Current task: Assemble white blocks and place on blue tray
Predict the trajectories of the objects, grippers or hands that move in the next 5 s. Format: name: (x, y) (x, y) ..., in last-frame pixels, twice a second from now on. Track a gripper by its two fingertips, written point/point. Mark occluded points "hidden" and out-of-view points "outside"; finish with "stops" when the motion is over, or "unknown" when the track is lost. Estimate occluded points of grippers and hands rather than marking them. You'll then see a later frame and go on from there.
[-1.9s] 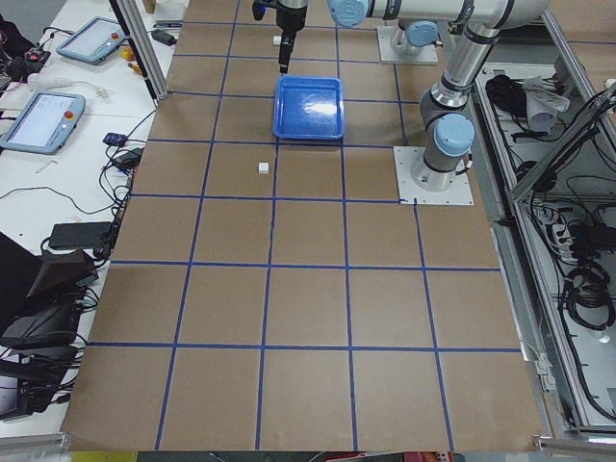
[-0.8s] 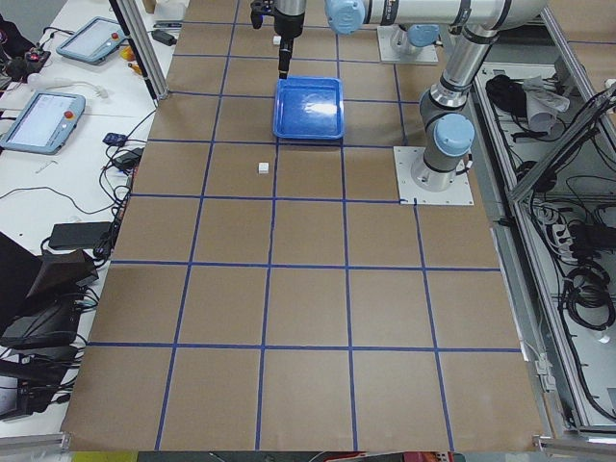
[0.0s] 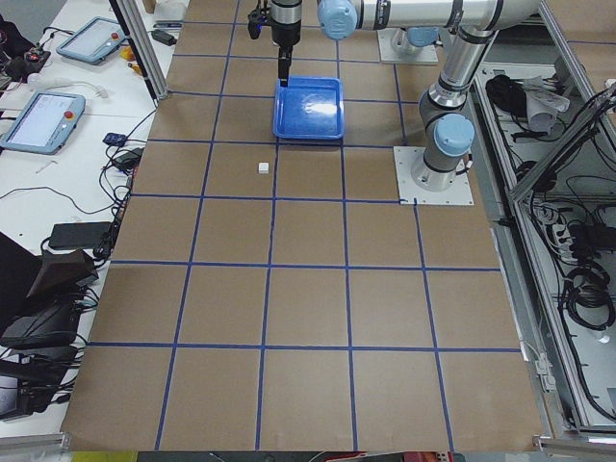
small white block: (264, 167) (264, 167) (264, 167) (264, 167) (264, 167) (264, 167) (264, 159) (264, 149) (264, 138) (282, 109) (299, 104)
robot's left gripper: (284, 88)/(287, 68) (271, 118)/(273, 98) (257, 150)/(259, 130) (257, 177)/(260, 158) (261, 178)/(262, 159) (262, 176)/(264, 157) (262, 175)/(264, 161) (260, 171)/(261, 163) (264, 142)/(264, 135) (281, 113)/(281, 106) (299, 109)/(299, 102)
robot's right gripper: outside outside outside outside outside (281, 3)/(263, 1) (281, 13)/(263, 13) (275, 26)/(257, 25) (282, 32)/(264, 32) stops

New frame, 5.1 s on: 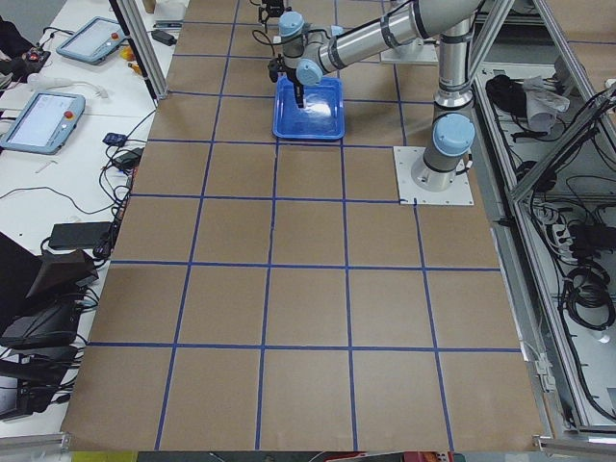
small white block: (301, 103) (306, 106) (310, 110) stops
robot's left gripper: (301, 108)/(301, 102) (305, 112)/(305, 106) (309, 114)/(309, 108) (310, 115)/(310, 108) (310, 118)/(309, 103) (306, 116)/(305, 99) (302, 113)/(299, 94) (306, 114)/(303, 99) (309, 111)/(309, 111) stops
robot's right gripper: (285, 35)/(266, 35) (286, 38)/(267, 39) (287, 41)/(270, 42) (285, 43)/(273, 43) (282, 43)/(274, 43) (278, 39)/(270, 39) (277, 42)/(268, 42) (282, 51)/(273, 51) (293, 70)/(284, 71) (304, 85)/(295, 85) (309, 90)/(300, 90)

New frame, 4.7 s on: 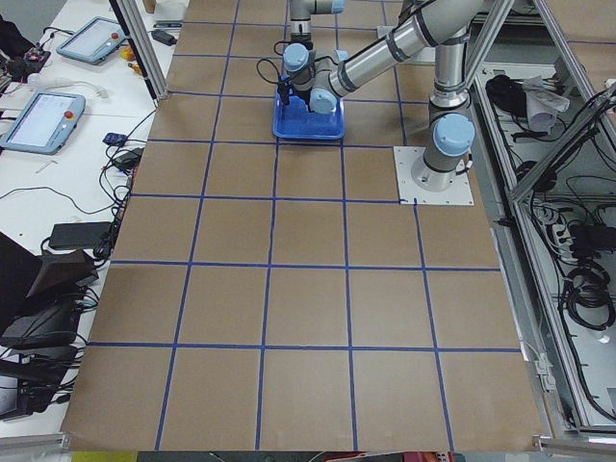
robot's right gripper: (306, 86)/(297, 87) (309, 91)/(301, 91) (308, 96)/(299, 96) (310, 98)/(301, 99) (311, 100)/(302, 101) (311, 101)/(303, 101) (313, 102)/(304, 103) (316, 102)/(303, 103) (316, 99)/(298, 100) (310, 88)/(290, 87) (297, 62)/(278, 59)

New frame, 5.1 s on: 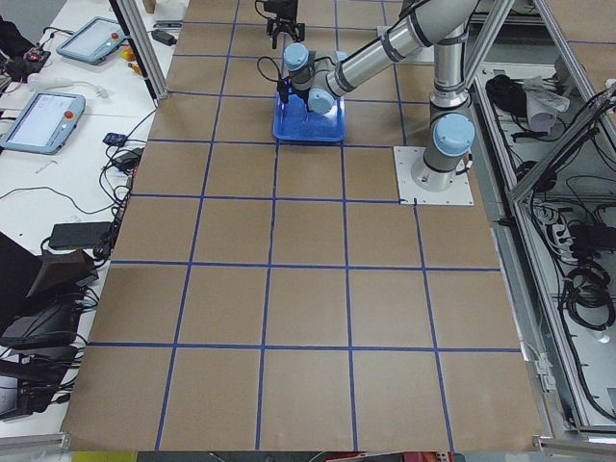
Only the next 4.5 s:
robot's left gripper: (311, 109)/(311, 109) (311, 109)/(311, 109) (310, 109)/(310, 109) (309, 108)/(309, 108) (300, 104)/(300, 104) (289, 98)/(289, 98) (286, 87)/(286, 87) (290, 81)/(292, 74) (287, 79)/(292, 59) (280, 78)/(285, 57)
robot's right gripper: (294, 57)/(276, 54) (279, 31)/(267, 24) outside outside outside stops

